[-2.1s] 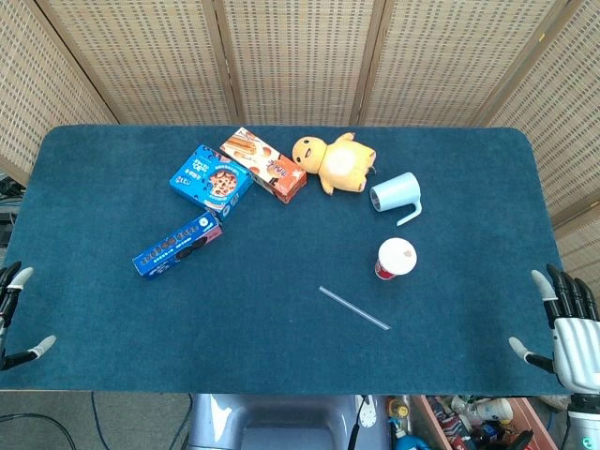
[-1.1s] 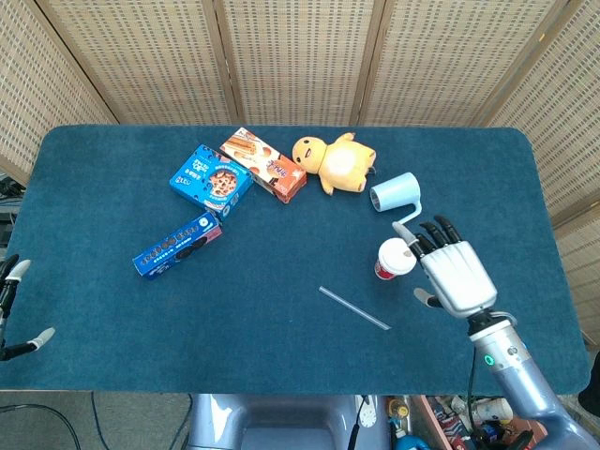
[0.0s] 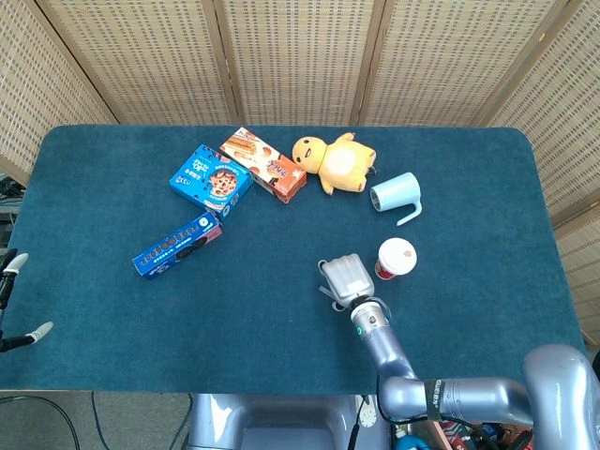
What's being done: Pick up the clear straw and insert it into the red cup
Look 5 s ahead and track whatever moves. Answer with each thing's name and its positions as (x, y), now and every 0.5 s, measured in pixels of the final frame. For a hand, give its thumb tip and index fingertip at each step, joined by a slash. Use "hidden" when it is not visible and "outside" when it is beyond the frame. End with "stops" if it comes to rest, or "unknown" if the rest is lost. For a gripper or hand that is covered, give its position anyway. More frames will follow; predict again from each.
clear straw: (354, 308) (354, 308) (354, 308) (354, 308) (354, 308) (353, 310) (349, 316) (343, 316) (330, 301) (318, 279) (332, 250)
right robot hand: (334, 304)/(322, 267) (333, 303)/(330, 275) (330, 301)/(331, 280) (326, 299)/(329, 284) (327, 301)/(329, 290) (324, 303)/(324, 294) (318, 313)/(317, 305) (311, 319)/(309, 311) (302, 304)/(298, 297) (299, 275)/(291, 271) (327, 234)/(315, 233)

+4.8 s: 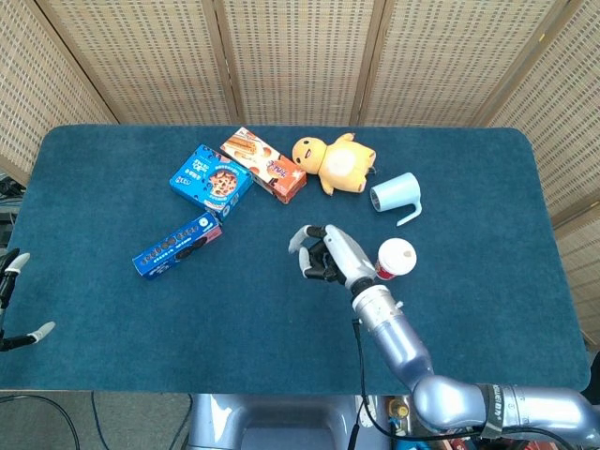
clear straw: (312, 263) (362, 230) (393, 224) (406, 223) (413, 226) (414, 227) (412, 229) (410, 233) (408, 239) (407, 247) (407, 249)
right robot hand: (302, 249)/(292, 248) (364, 210)/(351, 210) (399, 205)/(385, 205) (412, 205)/(398, 207) (419, 207)/(405, 208) (420, 207)/(406, 208) (417, 207)/(402, 210) (415, 210)/(400, 215) (413, 217)/(399, 221) (411, 227)/(399, 228) (414, 230)/(402, 232)

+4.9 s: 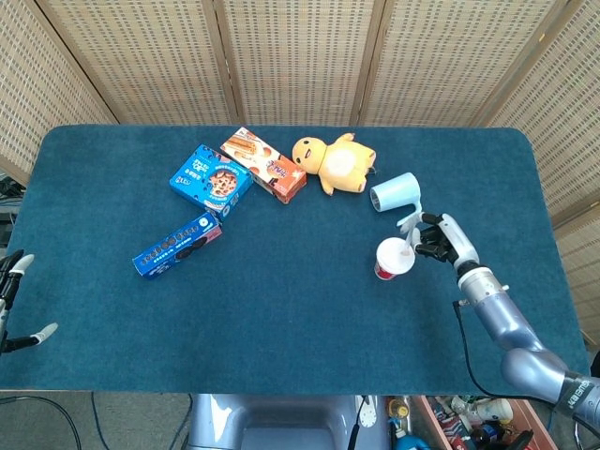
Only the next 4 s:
clear straw: (408, 247) (406, 253) (406, 257) (408, 260) (410, 263) (411, 264) (413, 264) stops
red cup with white lid: (395, 259) (395, 259) (396, 261) (400, 265) (404, 268) (404, 270) stops
right robot hand: (414, 229)/(402, 231) (415, 235)/(404, 237) (417, 240)/(405, 242) (419, 242)/(406, 244) (413, 252)/(407, 243) (404, 265)/(407, 242) (410, 263)/(414, 238) (435, 254)/(438, 216) (467, 250)/(471, 196)

